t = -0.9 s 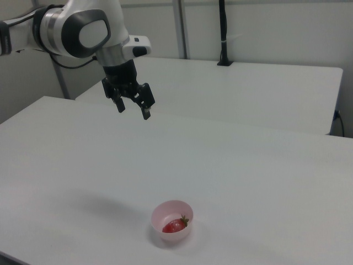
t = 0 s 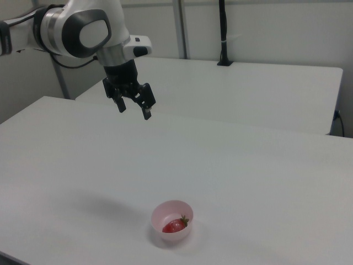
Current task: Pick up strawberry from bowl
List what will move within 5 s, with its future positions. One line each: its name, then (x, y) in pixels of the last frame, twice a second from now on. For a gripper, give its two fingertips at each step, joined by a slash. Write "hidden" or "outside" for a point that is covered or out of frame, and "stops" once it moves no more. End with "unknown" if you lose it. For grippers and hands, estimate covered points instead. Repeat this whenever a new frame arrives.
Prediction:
red strawberry: (175, 226) (175, 226) (175, 226) (175, 226) (175, 226) (174, 226) (174, 226) (172, 225) (182, 231) (208, 246) (235, 262)
gripper: (148, 118)/(125, 112) (150, 123)/(122, 120) (172, 154)/(143, 152) (182, 202)/(160, 197) (186, 217)/(166, 208) (188, 224)/(170, 214) (185, 230)/(167, 219) (177, 233)/(168, 227) (178, 222)/(168, 217) (204, 222)/(191, 217) outside

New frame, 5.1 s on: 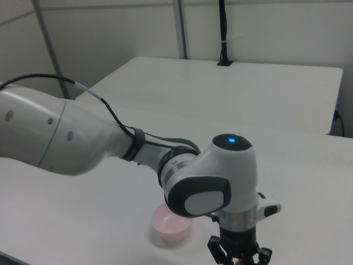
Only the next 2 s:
gripper: outside outside/(222, 264) (191, 171)/(165, 155) (141, 125)/(118, 114) (143, 121)/(120, 114)

